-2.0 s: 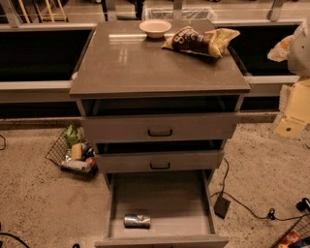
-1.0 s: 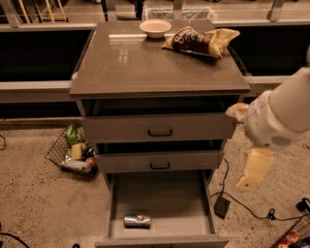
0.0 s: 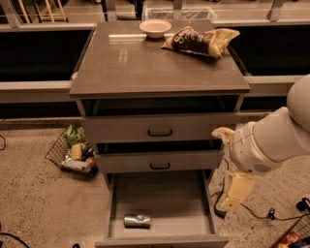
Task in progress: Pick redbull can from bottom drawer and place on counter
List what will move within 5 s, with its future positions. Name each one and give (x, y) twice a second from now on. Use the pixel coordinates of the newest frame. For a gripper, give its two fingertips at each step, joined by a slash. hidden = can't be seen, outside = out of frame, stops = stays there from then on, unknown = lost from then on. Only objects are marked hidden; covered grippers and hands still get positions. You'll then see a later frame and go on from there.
robot gripper: (212, 133)/(220, 208) (198, 152)/(208, 219) (188, 168)/(195, 228) (182, 179)/(187, 234) (181, 181)/(186, 236) (176, 183)/(181, 233) (168, 184)/(174, 229) (165, 186)/(170, 229) (163, 188)/(166, 229) (157, 190)/(160, 229) (151, 191)/(154, 229)

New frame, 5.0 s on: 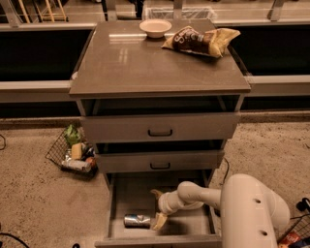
silver Red Bull can: (137, 221) (137, 221) (137, 221) (137, 221) (137, 221) (137, 220) (137, 217) (140, 216) (145, 214) (149, 211) (150, 206)
robot gripper: (151, 191)/(154, 229) (147, 192)/(149, 230) (144, 193)/(145, 231) (141, 194)/(142, 232) (141, 196)/(140, 233) (140, 202)/(139, 230) (140, 209)/(138, 225) (143, 208)/(142, 223) (148, 207)/(148, 222) (152, 204)/(153, 220) (154, 198)/(155, 215)

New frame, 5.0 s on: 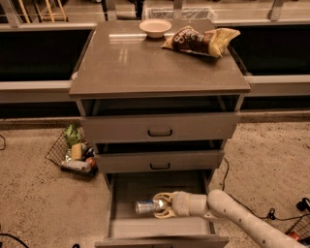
silver Red Bull can: (150, 206) (154, 202) (158, 197) (167, 188) (176, 178) (176, 169) (176, 142) (171, 122) (166, 102) (162, 81) (156, 58)
robot gripper: (154, 198)/(155, 215) (157, 193)/(159, 211) (162, 188)/(163, 207) (170, 177)/(173, 197) (179, 167)/(183, 187) (179, 157)/(183, 178) (180, 130)/(184, 153) (176, 110)/(179, 133) (172, 89)/(174, 113) (167, 69)/(170, 92) (162, 47)/(165, 71)

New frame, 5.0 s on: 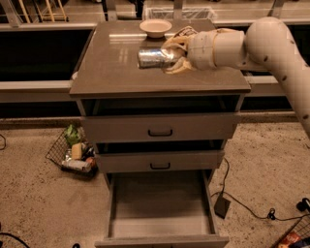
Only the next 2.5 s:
robot gripper: (162, 47)/(165, 71) (161, 47)/(162, 69) (160, 46)/(160, 67) (158, 46)/(158, 66) stops

